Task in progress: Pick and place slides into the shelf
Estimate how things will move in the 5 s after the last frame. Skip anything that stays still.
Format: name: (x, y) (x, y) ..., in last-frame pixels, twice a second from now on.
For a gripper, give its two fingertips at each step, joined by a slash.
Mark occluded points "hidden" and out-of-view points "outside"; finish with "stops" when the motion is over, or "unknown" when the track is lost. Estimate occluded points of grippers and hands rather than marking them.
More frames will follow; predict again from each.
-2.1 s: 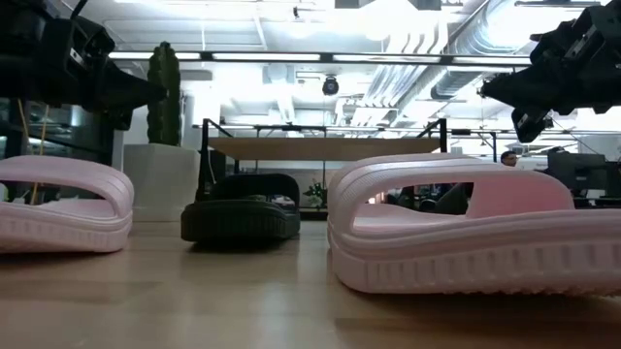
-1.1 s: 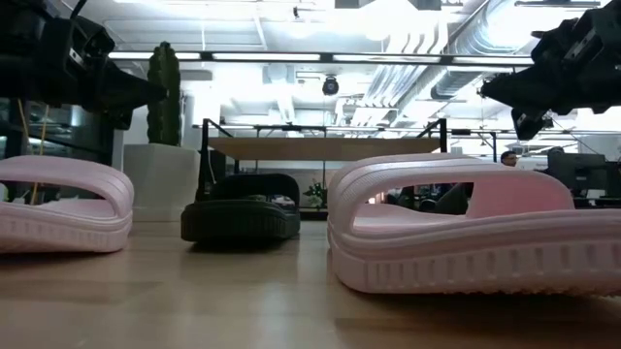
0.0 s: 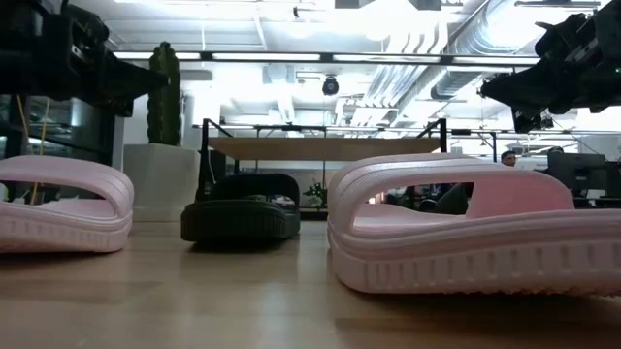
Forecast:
robot's left gripper: (171, 67)/(171, 67) (168, 27)/(168, 27) outside outside outside outside outside outside outside outside outside
robot's right gripper: (482, 89)/(482, 89) (478, 73)/(478, 73) (493, 18)/(493, 18) outside outside outside outside outside outside outside outside

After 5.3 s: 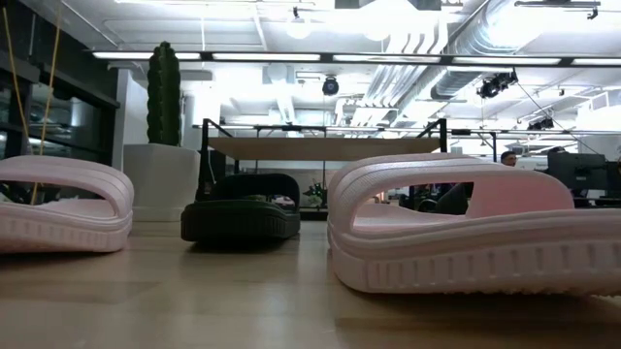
pink slide sandal: (485, 225) (485, 225) (485, 225) (485, 225) (485, 225) (485, 225) (485, 225) (485, 225) (484, 225) (483, 226) (454, 190)
robot's right gripper: outside outside outside (403, 26)/(403, 26) (418, 71)/(418, 71) (414, 69)/(399, 98) (426, 122)/(398, 164) (442, 146)/(406, 202) (447, 148)/(421, 185) (415, 177)/(414, 179) (397, 176)/(397, 176)

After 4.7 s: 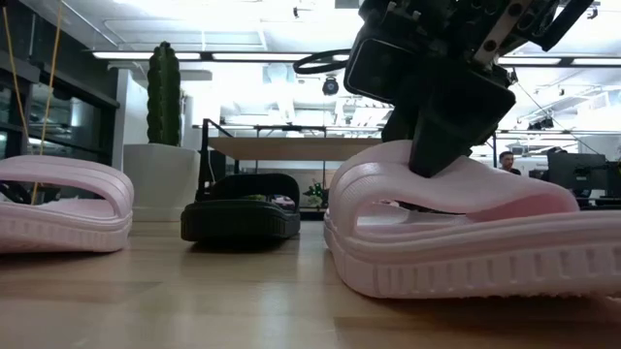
pink slide sandal: (482, 226) (435, 165) (388, 105) (360, 56) (347, 6) hidden hidden (318, 1) (319, 0) hidden hidden
robot's right gripper: (412, 179)/(412, 180) (388, 170)/(388, 171) (374, 67)/(374, 67) (365, 30)/(365, 30) outside outside outside outside outside outside outside

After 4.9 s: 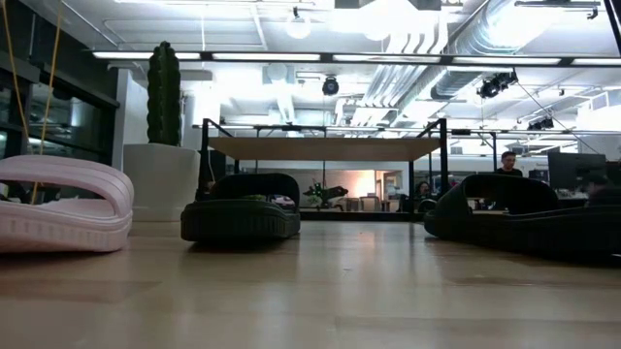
pink slide sandal: hidden hidden (286, 2) (275, 3) (253, 11) (254, 38) (260, 81) (263, 99) (258, 105) (248, 106) (240, 112)
robot's left gripper: outside outside outside outside outside (260, 5)/(260, 6) (267, 47)/(267, 49) (273, 65)/(272, 66) (266, 76)/(266, 78) (259, 72)/(258, 73) (244, 88)/(244, 89)

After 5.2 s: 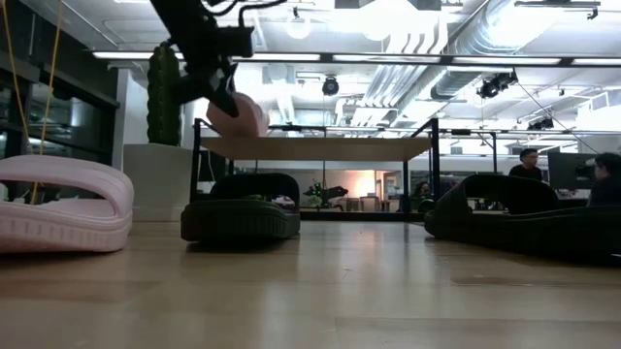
robot's left gripper: (239, 104)/(238, 106) (242, 104)/(241, 106) (236, 108)/(235, 110) (234, 107)/(231, 115) (230, 108)/(226, 116) (233, 91)/(229, 101) (223, 50)/(217, 58) (206, 8)/(201, 13) outside outside outside
robot's right gripper: outside outside outside outside outside outside outside outside outside outside/(271, 4) (289, 14)/(287, 24)

